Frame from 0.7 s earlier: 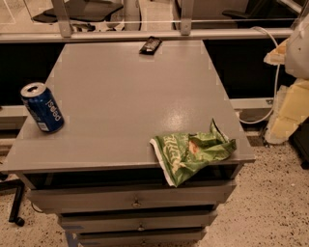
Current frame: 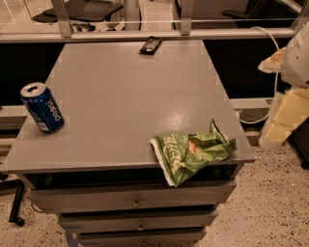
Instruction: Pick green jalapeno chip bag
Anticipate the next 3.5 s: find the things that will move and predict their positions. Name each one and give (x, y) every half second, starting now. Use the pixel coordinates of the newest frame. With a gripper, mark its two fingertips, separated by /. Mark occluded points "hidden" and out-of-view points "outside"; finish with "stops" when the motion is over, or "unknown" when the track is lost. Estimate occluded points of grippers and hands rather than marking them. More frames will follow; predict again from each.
green jalapeno chip bag: (191, 152) (191, 152) (191, 152) (191, 152) (193, 150) (195, 147) (199, 141) (207, 123)
robot gripper with yellow fingers: (259, 68)/(265, 145) (236, 86)/(240, 159) (215, 101)/(218, 171) (208, 111)/(208, 176) (202, 120)/(201, 169) (197, 128)/(197, 158) (200, 128)/(198, 146) (209, 110)/(206, 126)

